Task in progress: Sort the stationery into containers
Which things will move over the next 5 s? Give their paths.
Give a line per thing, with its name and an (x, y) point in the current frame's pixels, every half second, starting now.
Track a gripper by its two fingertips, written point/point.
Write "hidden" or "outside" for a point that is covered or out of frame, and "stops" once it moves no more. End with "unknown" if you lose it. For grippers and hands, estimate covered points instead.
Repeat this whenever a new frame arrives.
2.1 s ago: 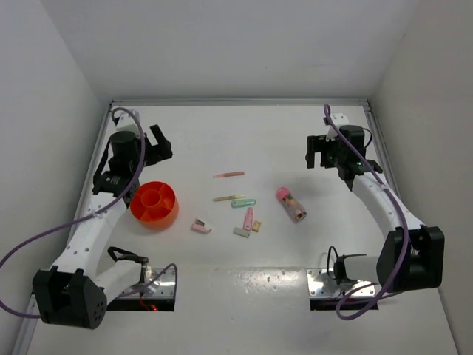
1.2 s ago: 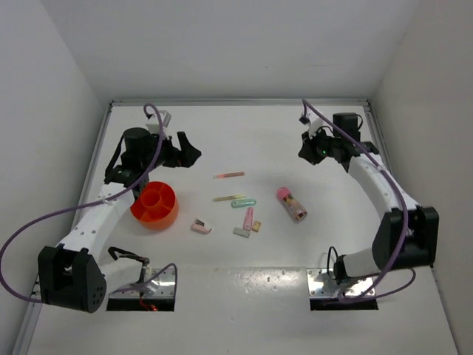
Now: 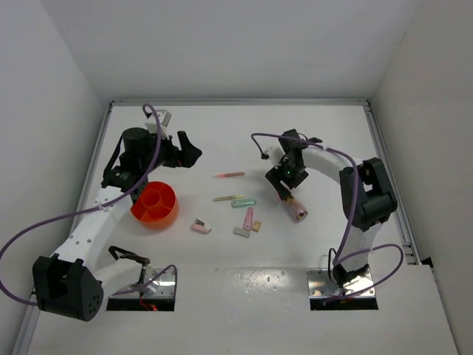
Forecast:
clear tube with pink cap: (293, 204) (293, 204) (236, 172) (182, 158) (160, 166) (147, 180) (147, 188) (151, 194) (154, 198) stops
robot's left gripper: (179, 148)/(200, 151) (178, 147)/(199, 150) (146, 142)/(172, 143) (108, 151)/(137, 144) (106, 150)/(135, 145) (109, 149)/(138, 146) (109, 149)/(138, 146) (110, 149)/(139, 146) (110, 149)/(139, 146) (112, 149)/(137, 145) (145, 133)/(171, 135)
robot's right gripper: (283, 198)/(294, 188) (282, 201)/(288, 195) (218, 144)/(221, 135) (167, 159)/(165, 152) (148, 160)/(144, 152) (135, 184)/(132, 176) (141, 189)/(137, 182) (146, 195)/(142, 188) (146, 195)/(141, 186) (142, 168)/(142, 168) (224, 143)/(226, 137)

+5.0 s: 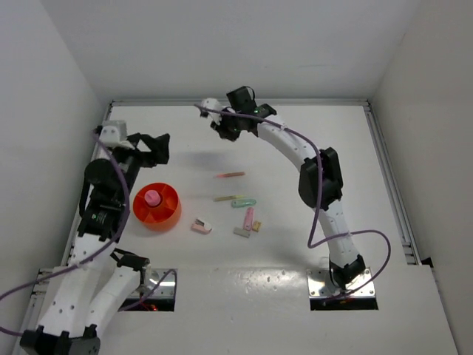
orange-pink highlighter pen: (229, 175) (229, 175) (229, 175) (229, 175) (222, 171) (198, 155) (174, 160) (167, 178) (165, 184) (162, 187) (162, 191)
robot's left gripper: (141, 133)/(167, 133) (152, 140)/(177, 143) (153, 140)/(178, 143) (153, 140)/(178, 143) (153, 140)/(178, 143) (146, 141)/(172, 143) (139, 143)/(166, 146) stops
robot's right gripper: (222, 138)/(223, 134) (234, 180)/(232, 169) (226, 180)/(224, 170) (219, 181)/(218, 175) (219, 178)/(219, 178) (192, 153)/(192, 153) (162, 143)/(162, 143) (157, 167)/(157, 167) (155, 172)/(155, 172) (150, 176)/(150, 176) (151, 180)/(150, 178)

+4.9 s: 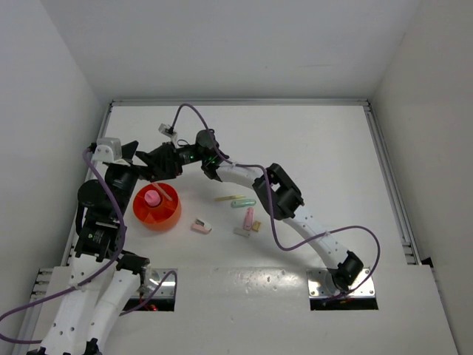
orange-pink highlighter pen: (160, 190) (170, 193) stops
yellow highlighter pen: (229, 197) (229, 197) (229, 197) (229, 197) (229, 197) (230, 197) (229, 197) (202, 162) (170, 185) (168, 187) (167, 188)
robot's left gripper: (138, 141)/(165, 143) (138, 141)/(165, 143) (144, 141)/(164, 143) (155, 143)/(166, 144) (148, 142)/(171, 144) (148, 143)/(170, 144) (147, 143)/(169, 145) (143, 141)/(165, 142) (137, 133)/(160, 134) (138, 140)/(160, 140) (138, 140)/(160, 141)
robot's right gripper: (151, 180)/(150, 178) (155, 178)/(154, 176) (210, 146)/(216, 132) (231, 196)/(231, 189) (228, 200)/(228, 191) (221, 201)/(222, 192) (221, 198)/(221, 198) (192, 153)/(192, 152) (160, 173)/(160, 173) (158, 175)/(158, 175) (158, 178)/(158, 178)

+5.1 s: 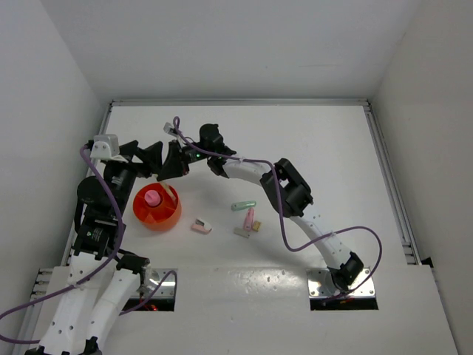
robot's left gripper: (138, 140)/(160, 141) (137, 140)/(160, 141) (147, 140)/(152, 141) (201, 159)/(220, 162) (200, 221)/(216, 209) (207, 229)/(221, 217) (200, 229)/(216, 217) (195, 237)/(210, 226) (197, 232)/(212, 221) (194, 229)/(209, 217) (196, 226)/(205, 219)
robot's right gripper: (158, 179)/(158, 178) (161, 183)/(160, 181) (177, 164)/(177, 163) (222, 154)/(229, 144) (266, 174)/(275, 165) (272, 170)/(282, 162) (277, 168)/(287, 161) (280, 167)/(290, 161) (282, 168)/(291, 162) stops

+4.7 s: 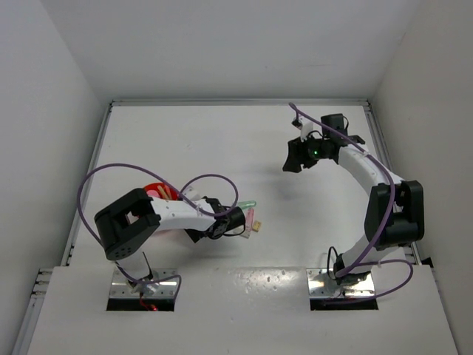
pink and white mini stapler: hidden hidden hidden hidden (124, 186) (127, 182) (131, 175) (135, 173) (135, 188) (135, 200) (137, 206)
robot's left gripper: (193, 229)/(207, 217) (201, 223)/(208, 217) (208, 216)/(217, 211) (169, 183)/(178, 177) (129, 188)/(137, 180) (131, 168)/(141, 162) (132, 116)/(142, 112) (130, 172)/(139, 167) (126, 189)/(134, 183) (128, 198)/(136, 192) (131, 209)/(138, 202)
robot's right gripper: (284, 168)/(294, 163) (285, 168)/(295, 163) (290, 168)/(290, 168) (290, 171)/(290, 171) (289, 170)/(289, 170) (288, 171)/(288, 171) (290, 171)/(290, 171) (291, 171)/(291, 171) (289, 176)/(289, 175) stops

